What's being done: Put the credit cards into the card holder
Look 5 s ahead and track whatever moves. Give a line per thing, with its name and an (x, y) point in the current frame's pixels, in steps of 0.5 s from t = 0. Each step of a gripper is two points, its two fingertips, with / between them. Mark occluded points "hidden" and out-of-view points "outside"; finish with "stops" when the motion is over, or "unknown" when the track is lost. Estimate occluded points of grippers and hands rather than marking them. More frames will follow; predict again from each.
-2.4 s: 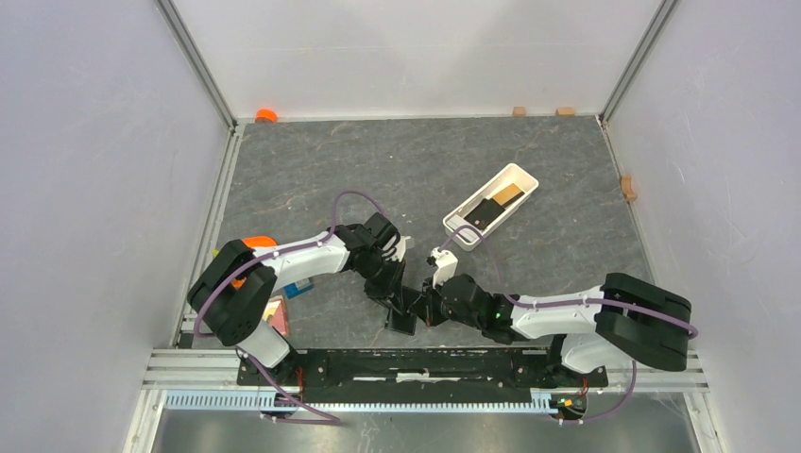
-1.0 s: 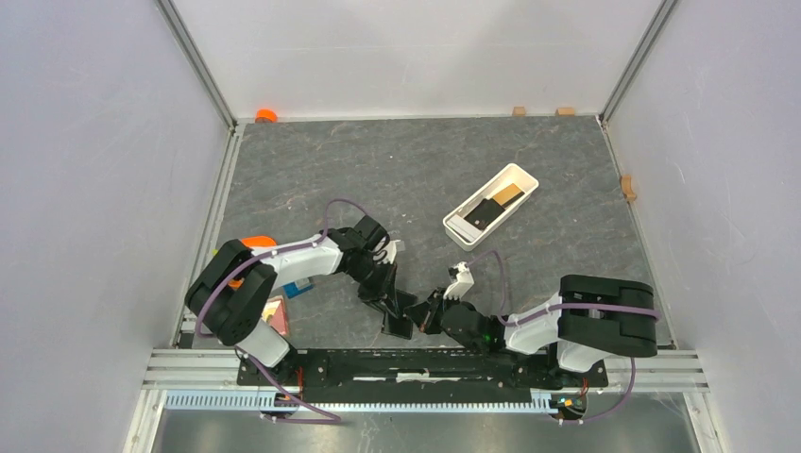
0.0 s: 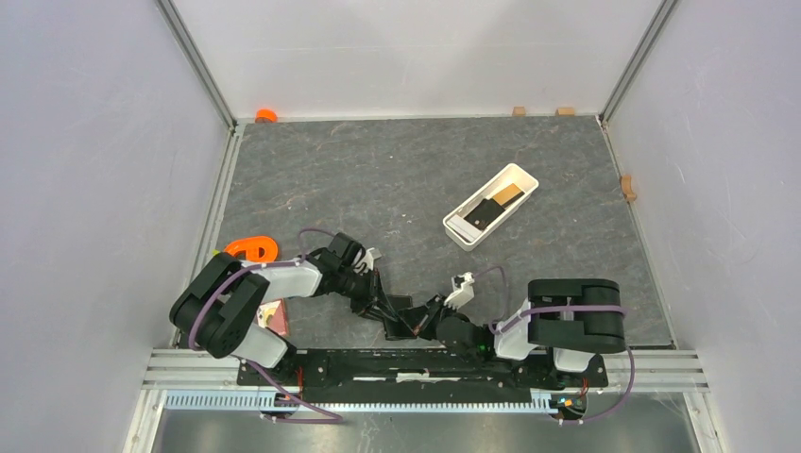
black card holder: (398, 318) (398, 318) (397, 315) (391, 298) (389, 283) (400, 278) (409, 274) stops
robot's left gripper: (395, 320)/(395, 319) (395, 320)/(395, 320) (395, 320)/(395, 320) (388, 288)/(388, 287) (381, 288)/(383, 288) (401, 282)/(401, 282) stops
robot's right gripper: (401, 315)/(401, 315) (406, 329)/(406, 329) (402, 328)/(402, 328) (407, 329)/(421, 318) (415, 304)/(436, 292) (429, 280)/(446, 261) (432, 299)/(430, 269) (432, 294)/(428, 272) (422, 286)/(421, 276) (425, 284)/(424, 269) (428, 275)/(427, 267)

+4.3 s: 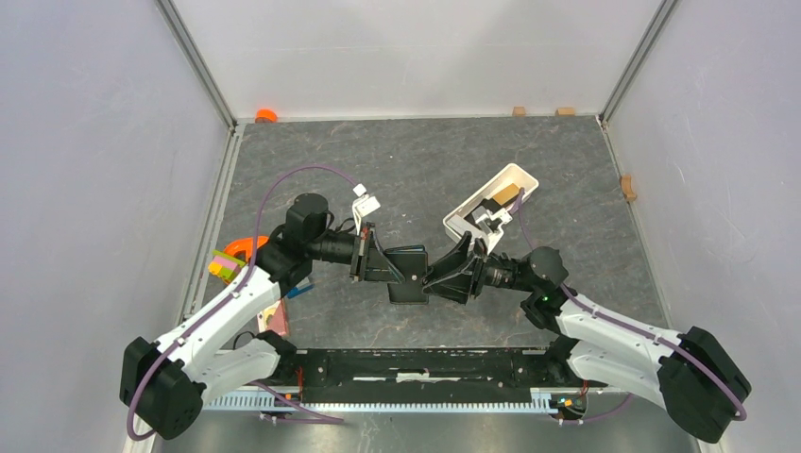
black card holder: (407, 274) (407, 275) (407, 275) (407, 275) (407, 276) (408, 281) (408, 283) (410, 282) (410, 287) (397, 301) (386, 308)
robot's left gripper: (404, 278)/(404, 278) (404, 278)/(404, 278) (404, 278)/(404, 278) (404, 279)/(404, 279) (405, 280)/(405, 280) (405, 281)/(405, 281) (407, 291)/(410, 296) (408, 291)/(410, 295) (410, 300)/(410, 300) (391, 320)/(391, 320) (381, 317)/(381, 317)
robot's right gripper: (422, 287)/(421, 272) (429, 275)/(428, 264) (428, 277)/(427, 270) (420, 280)/(420, 275) (417, 279)/(416, 273) (415, 280)/(414, 276) (416, 287)/(416, 284) (418, 281)/(418, 278) (424, 289)/(438, 271) (429, 308)/(447, 296) (413, 317)/(427, 309)

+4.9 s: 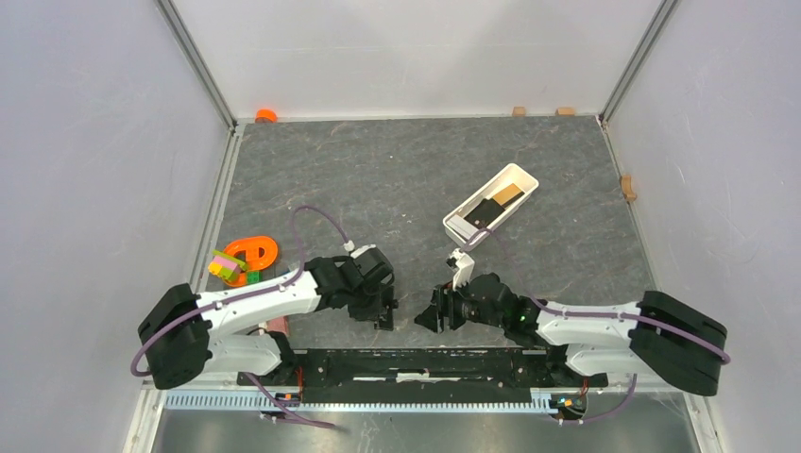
robot's right gripper: (415, 317)/(430, 309) (393, 307)/(405, 300) (389, 298)/(396, 295) (394, 298)/(397, 296) (395, 297)/(395, 297) (392, 303)/(392, 303) stops

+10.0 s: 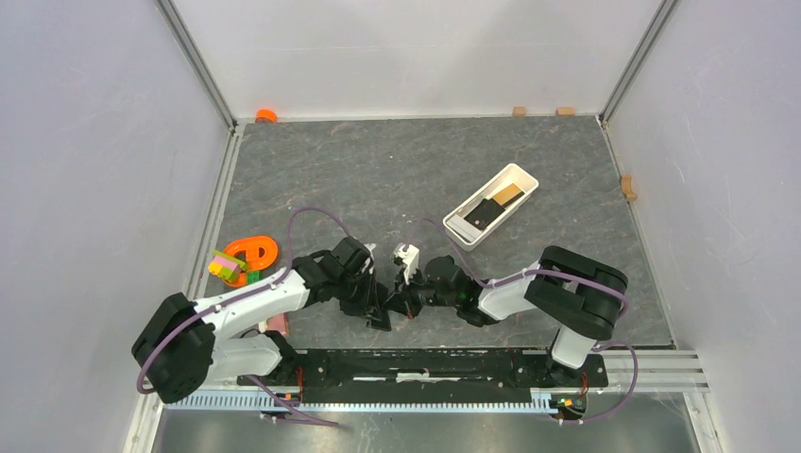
black card holder: (379, 308) (385, 309) (393, 309) (397, 309) (399, 309) (399, 309) (399, 309) (399, 309) (400, 309) (402, 309) (406, 306)
robot's left gripper: (381, 320)/(381, 320) (388, 322)/(388, 322) (394, 322)/(394, 322) (400, 321)/(400, 321) (400, 320)/(400, 320) (400, 319)/(400, 319) (399, 319)/(399, 319) (399, 319)/(399, 319) (400, 319)/(400, 319) (401, 319)/(401, 319) (402, 310)/(402, 310)
robot's right gripper: (381, 305)/(381, 305) (386, 306)/(386, 306) (392, 305)/(392, 305) (399, 304)/(399, 304) (400, 304)/(400, 304) (400, 304)/(400, 304) (399, 304)/(399, 304) (400, 305)/(400, 305) (402, 306)/(402, 306) (401, 311)/(401, 311) (400, 319)/(400, 319)

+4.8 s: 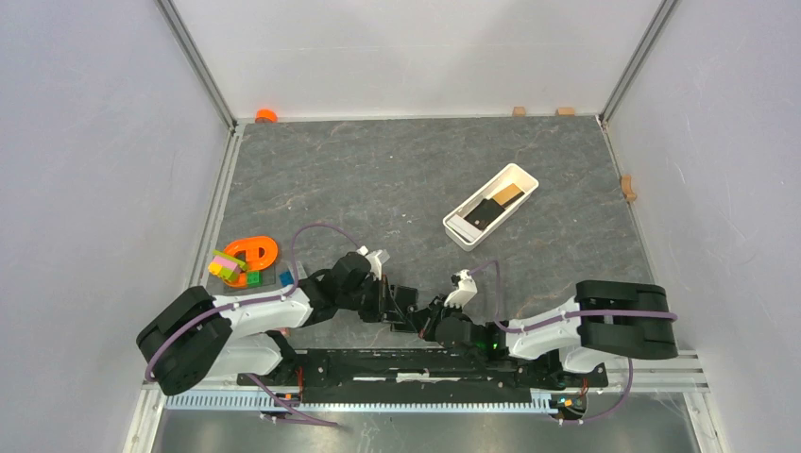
black card holder: (403, 309) (412, 300) (421, 291) (419, 294) stops
robot's left gripper: (403, 318)/(403, 318) (399, 302)/(399, 302) (417, 301)/(420, 300) (388, 301)/(410, 297) (384, 295)/(406, 291) (393, 294)/(414, 291) (398, 292)/(415, 291) stops
robot's right gripper: (407, 315)/(407, 315) (405, 301)/(408, 300) (445, 269)/(468, 262) (443, 292)/(462, 280) (424, 290)/(443, 277) (430, 287)/(442, 279) (439, 285)/(439, 285) (433, 286)/(433, 286) (428, 293)/(428, 293) stops

